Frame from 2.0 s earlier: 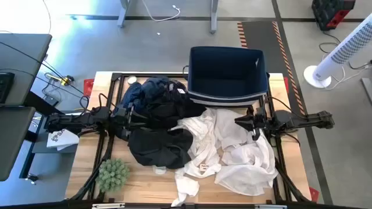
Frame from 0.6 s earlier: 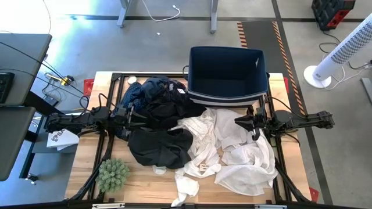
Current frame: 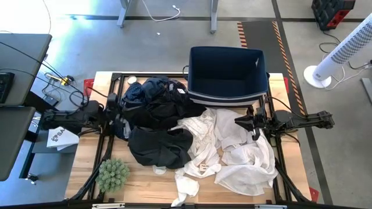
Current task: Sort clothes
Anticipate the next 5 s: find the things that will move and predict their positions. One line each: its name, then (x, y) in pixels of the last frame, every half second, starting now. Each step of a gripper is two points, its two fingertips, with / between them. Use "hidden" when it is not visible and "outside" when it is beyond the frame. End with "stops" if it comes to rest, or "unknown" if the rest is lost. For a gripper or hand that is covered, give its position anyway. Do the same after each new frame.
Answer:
large black garment: (159, 114) (159, 114) (159, 114) (159, 114) (159, 114) (163, 107) (175, 69) (182, 79) (179, 101) (177, 105) (174, 107)
robot's left gripper: (143, 104)/(143, 108) (146, 87)/(150, 91) (164, 96)/(167, 101) (165, 109)/(168, 117) (167, 119)/(167, 119) (165, 101)/(165, 101) (173, 25)/(173, 25) (183, 49)/(183, 50) (159, 103)/(160, 104) (161, 115)/(162, 116) (169, 97)/(175, 106)
robot's right gripper: (235, 122)/(234, 120) (235, 122)/(234, 120) (235, 122)/(234, 120) (235, 122)/(234, 120) (235, 122)/(234, 120) (235, 122)/(234, 120) (235, 121)/(234, 119) (235, 121)/(234, 119) (236, 119)/(236, 117) (237, 112)/(236, 111) (237, 112)/(237, 111)

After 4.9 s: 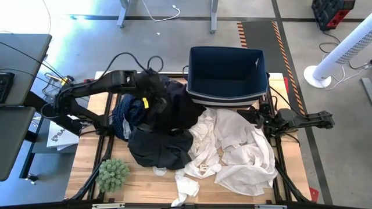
large black garment: (175, 107) (172, 103) (170, 99) (182, 67) (196, 30) (205, 27) (192, 27) (177, 32) (196, 37) (222, 62) (225, 80)
robot's left gripper: (163, 98)/(169, 104) (174, 110)/(180, 117) (167, 107)/(168, 108) (171, 45)/(172, 46) outside outside outside outside outside (236, 37)/(237, 38) (224, 60)/(229, 65)
robot's right gripper: (237, 112)/(237, 111) (237, 111)/(237, 111) (239, 108)/(238, 108) (242, 103)/(242, 102) (242, 103)/(242, 102) (242, 103)/(242, 102) (242, 103)/(241, 103) (241, 104)/(241, 103) (241, 105)/(240, 104) stops

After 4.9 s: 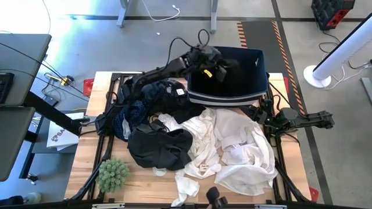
black garment with white tag: (181, 101) (181, 101) (181, 101) (181, 101) (178, 102) (181, 29) (216, 73) (213, 84) stops
robot's left gripper: (225, 62)/(229, 67) (188, 76)/(194, 82) (161, 92)/(168, 97) (165, 98)/(169, 100) (163, 84)/(163, 84) (172, 24)/(172, 24) (209, 48)/(210, 48) (198, 54)/(203, 58) (164, 96)/(169, 99) (163, 104)/(167, 106) (166, 102)/(166, 102)

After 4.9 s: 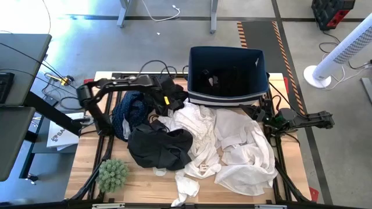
black garment with gray band: (171, 98) (170, 68) (182, 51) (207, 56) (215, 65) (214, 73) (213, 80) (213, 85) stops
plain navy garment: (155, 91) (155, 92) (156, 92) (156, 92) (156, 92) (156, 92) (156, 92) (156, 93) (158, 96) (160, 97) (171, 85)
robot's left gripper: (166, 105)/(166, 105) (162, 72)/(162, 72) (171, 33)/(171, 33) (207, 39)/(207, 39) (212, 54)/(213, 55) (204, 60)/(208, 63) (159, 80)/(165, 82) (145, 80)/(154, 83) (155, 94)/(163, 98) (161, 98)/(162, 99) (166, 83)/(166, 84)
robot's right gripper: (239, 105)/(239, 105) (240, 103)/(240, 103) (240, 103)/(240, 103) (240, 104)/(239, 104) (239, 105)/(239, 105) (239, 105)/(239, 105) (239, 106)/(238, 106) (239, 106)/(238, 106) (240, 104)/(240, 104) (242, 103)/(241, 103) (257, 90)/(257, 89)

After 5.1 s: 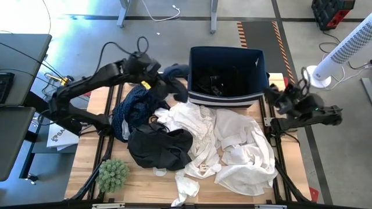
plain navy garment: (173, 82) (182, 74) (181, 80) (185, 83) (210, 80) (235, 77) (239, 78) (242, 81) (242, 85) stops
robot's left gripper: (168, 81)/(169, 82) (178, 74)/(178, 74) (181, 76)/(181, 76) (181, 81)/(181, 82) (172, 81)/(174, 84) (169, 81)/(172, 83) (170, 85)/(172, 88) (167, 86)/(171, 89) (139, 96)/(147, 97) (126, 110)/(137, 111) (133, 120)/(141, 120)
robot's right gripper: (261, 86)/(260, 85) (234, 74)/(235, 70) (195, 83)/(197, 68) (178, 87)/(178, 78) (203, 58)/(203, 57) (229, 71)/(230, 69) (238, 71)/(242, 67) (232, 72)/(239, 67) (230, 90)/(236, 86) (226, 73)/(232, 70) (222, 83)/(227, 78)

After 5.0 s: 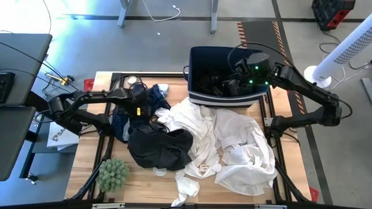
blue dotted garment: (137, 111) (149, 103) (165, 92) (180, 81) (194, 68) (207, 54) (216, 51) (219, 64) (223, 76) (225, 80) (225, 80)
robot's left gripper: (133, 120)/(141, 120) (144, 101)/(144, 101) (153, 70)/(154, 71) (170, 70)/(171, 71) (173, 63)/(173, 65) (146, 44)/(152, 52) (134, 41)/(141, 48) (144, 49)/(151, 56) (144, 56)/(150, 62) (145, 58)/(151, 64) (148, 63)/(155, 69)
robot's right gripper: (222, 83)/(227, 78) (215, 82)/(218, 76) (212, 63)/(212, 56) (187, 70)/(187, 56) (173, 94)/(170, 90) (186, 70)/(186, 68) outside (229, 22)/(229, 21) (226, 71)/(227, 70) (234, 69)/(240, 64) (222, 64)/(226, 58)

